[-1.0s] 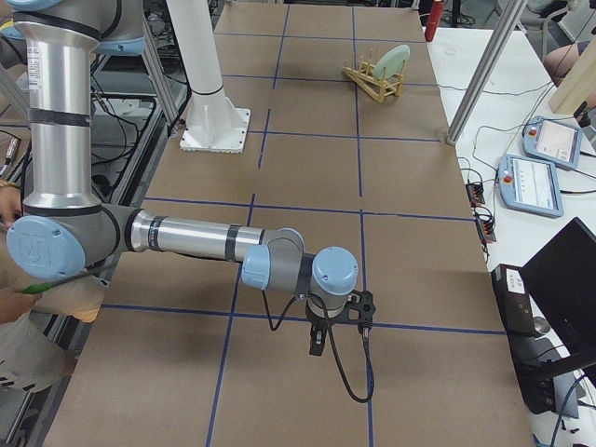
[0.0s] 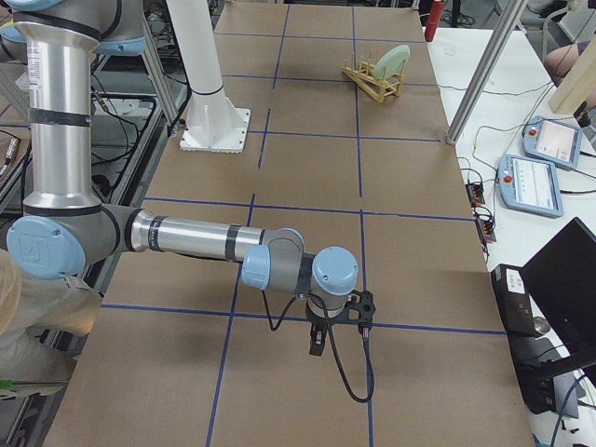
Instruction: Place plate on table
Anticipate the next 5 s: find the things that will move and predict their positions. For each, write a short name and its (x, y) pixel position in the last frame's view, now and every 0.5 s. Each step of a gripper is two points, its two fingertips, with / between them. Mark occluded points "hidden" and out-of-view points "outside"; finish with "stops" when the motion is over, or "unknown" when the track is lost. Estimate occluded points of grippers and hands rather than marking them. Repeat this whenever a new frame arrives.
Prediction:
pale green plate: (391, 62) (391, 62) (391, 62) (391, 62) (391, 62) (392, 59) (395, 46) (396, 35) (359, 49) (325, 75) (312, 93)
right gripper: outside outside outside (381, 22)/(392, 16) (388, 37)/(400, 31) (395, 44)/(407, 39) (401, 31)/(408, 27) (404, 19)/(407, 17) (369, 42)/(372, 42) (334, 79)/(336, 81) (318, 104)/(320, 107)

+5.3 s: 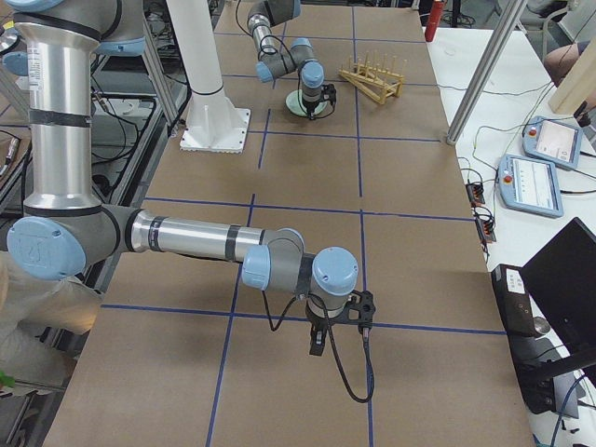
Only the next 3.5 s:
right gripper: (310, 117)/(311, 120) (318, 109)/(319, 115) (345, 76)/(347, 81) outside outside outside outside outside

